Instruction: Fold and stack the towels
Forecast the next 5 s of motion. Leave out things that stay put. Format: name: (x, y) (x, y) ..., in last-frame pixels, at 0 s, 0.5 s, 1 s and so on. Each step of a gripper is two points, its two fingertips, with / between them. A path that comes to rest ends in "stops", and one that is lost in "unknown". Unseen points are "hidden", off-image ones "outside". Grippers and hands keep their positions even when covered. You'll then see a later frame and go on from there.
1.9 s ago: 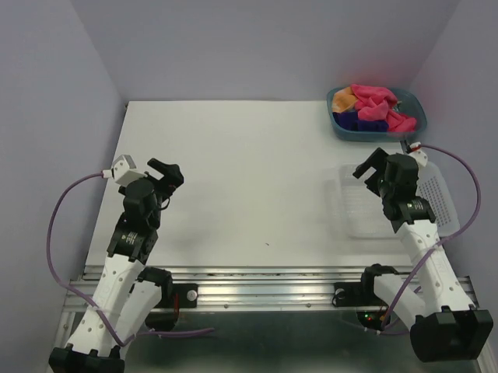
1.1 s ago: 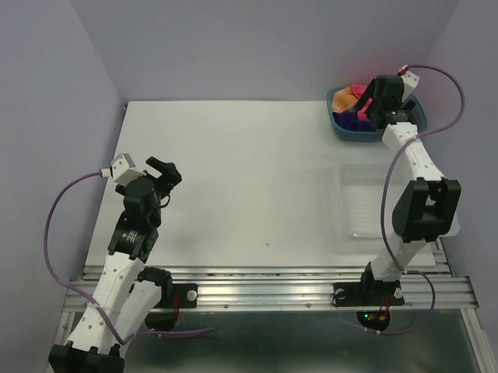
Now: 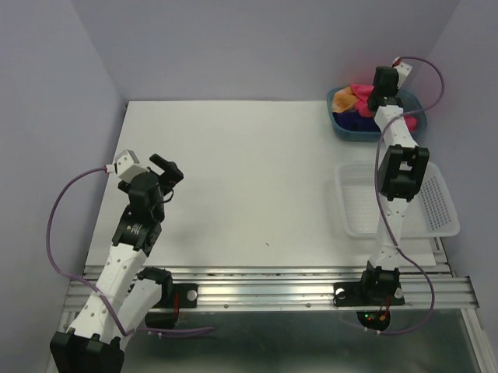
pink towel: (381, 108) (372, 88) (314, 98) (260, 156) (252, 180) (256, 182) (256, 182) (253, 177) (243, 147) (237, 173) (226, 191)
robot's left gripper: (151, 179)/(172, 163) (149, 177)/(170, 161) (153, 175)/(173, 160) (150, 182)/(168, 164) (164, 189)/(183, 172) (171, 174)/(190, 160) (188, 174)/(188, 174) (184, 155)/(184, 155) (168, 128)/(168, 128) (117, 155)/(117, 155) (152, 177)/(171, 160)
robot's right gripper: (382, 100)/(382, 100) (402, 56)/(402, 56) (289, 49)/(289, 49) (282, 115)/(282, 115) (288, 153)/(313, 149) (269, 173)/(292, 165) (283, 163)/(307, 160) (298, 163)/(298, 163) (318, 114)/(318, 114) (356, 113)/(356, 113) (299, 156)/(324, 155)

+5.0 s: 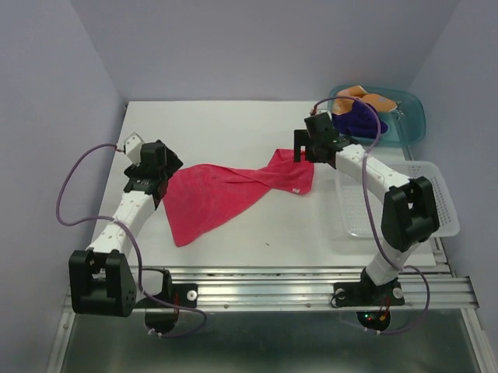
pink towel: (226, 191) (226, 191) (230, 188) (246, 177) (266, 189) (266, 186) (266, 185) (266, 185) (262, 177) (259, 172) (258, 171)
robot's left gripper: (152, 177)/(171, 160) (159, 175)/(178, 158) (180, 191)/(199, 177) (238, 200)/(259, 194) (275, 219)/(296, 218) (236, 235)/(259, 229) (235, 238)/(251, 232) (248, 237)/(248, 237) (252, 196)/(252, 196) (244, 188)/(244, 188) (234, 192)/(234, 192)
robot's right gripper: (299, 156)/(324, 155) (268, 178)/(291, 176) (268, 167)/(291, 167) (262, 151)/(283, 147) (259, 146)/(281, 142) (293, 165)/(317, 168) (295, 183)/(319, 188) (298, 184)/(321, 189) (284, 209)/(309, 208) (284, 246)/(311, 241) (279, 241)/(302, 239)

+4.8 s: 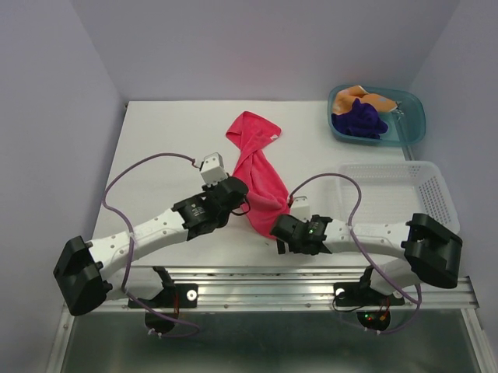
pink towel: (258, 172) (257, 170) (256, 166) (255, 151) (253, 146) (248, 147) (246, 109) (248, 87) (250, 124) (252, 160) (252, 162)
robot's left gripper: (235, 191)/(235, 191) (234, 192)/(234, 192) (231, 194)/(231, 194) (231, 182)/(231, 182) (195, 97)/(195, 97) (185, 75)/(185, 75) (195, 46)/(195, 46) (174, 75)/(174, 75) (172, 103)/(172, 103) (189, 91)/(189, 91) (206, 88)/(206, 88)
robot's right gripper: (284, 244)/(309, 241) (275, 235)/(295, 235) (277, 237)/(284, 237) (283, 205)/(283, 205) (312, 89)/(312, 89) (308, 67)/(308, 67) (289, 47)/(289, 47) (324, 56)/(324, 56) (325, 83)/(325, 83) (313, 69)/(313, 69) (294, 84)/(294, 84)

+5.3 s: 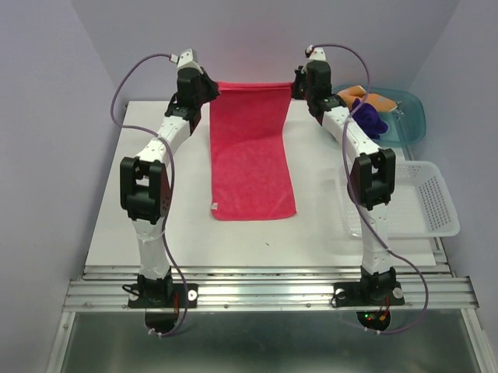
pink towel: (251, 151) (251, 164) (251, 181) (252, 183) (251, 183) (251, 184) stops
robot's left gripper: (215, 84)/(215, 84) (209, 112)/(209, 112) (205, 148)/(205, 148) (211, 173)/(211, 173) (213, 195)/(213, 195) (212, 210)/(215, 209) (199, 202)/(218, 192) (204, 152)/(218, 146) (209, 149)/(216, 147) (214, 151)/(214, 151) (211, 155)/(211, 155)
robot's right gripper: (294, 85)/(294, 85) (292, 110)/(292, 110) (291, 144)/(291, 144) (296, 159)/(296, 159) (295, 190)/(295, 190) (293, 210)/(295, 210) (285, 193)/(303, 195) (282, 145)/(295, 146) (282, 146)/(290, 146) (279, 147)/(282, 148) (283, 154)/(283, 154)

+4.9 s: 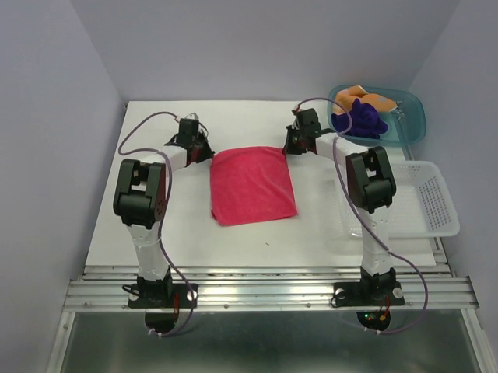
pink towel: (251, 186) (252, 191) (252, 192) (252, 193) (253, 196) (254, 200) (254, 202) (254, 203) (254, 203) (261, 202) (290, 195)
robot's left gripper: (213, 155)/(213, 155) (210, 169)/(210, 169) (210, 171)/(218, 167) (216, 170)/(216, 170) (213, 180)/(213, 180) (214, 202)/(214, 202) (214, 217)/(215, 216) (204, 218)/(222, 208) (199, 212)/(218, 202) stops
robot's right gripper: (282, 152)/(282, 152) (287, 162)/(287, 162) (286, 167)/(286, 167) (286, 170)/(286, 170) (291, 171)/(291, 171) (294, 192)/(294, 192) (297, 211)/(298, 211) (290, 203)/(303, 204) (283, 207)/(296, 206) (291, 204)/(291, 204) (319, 180)/(319, 180)

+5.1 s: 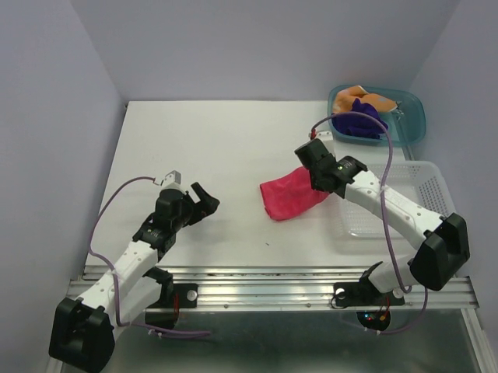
pink towel: (296, 194) (323, 191) (343, 189) (354, 189) (357, 193) (380, 200) (389, 203) (390, 203) (392, 203) stops
white perforated basket: (397, 200) (397, 200) (397, 200) (399, 200) (404, 200) (410, 200) stops
robot's left gripper: (198, 210)/(218, 201) (199, 208)/(218, 199) (199, 207)/(218, 199) (199, 208)/(218, 199) (199, 208)/(218, 200) (199, 208)/(218, 200) (199, 208)/(218, 200) (199, 208)/(218, 200) (200, 208)/(219, 200) (200, 208)/(219, 200) (194, 194)/(214, 184)
robot's right gripper: (325, 179)/(325, 179) (349, 174)/(349, 174) (380, 170)/(380, 170) (396, 180)/(396, 180) (398, 194)/(398, 194) (411, 203)/(411, 203) (422, 203)/(422, 203) (432, 197)/(432, 197) (429, 192)/(443, 195) (424, 175)/(452, 184) (368, 113)/(395, 116)

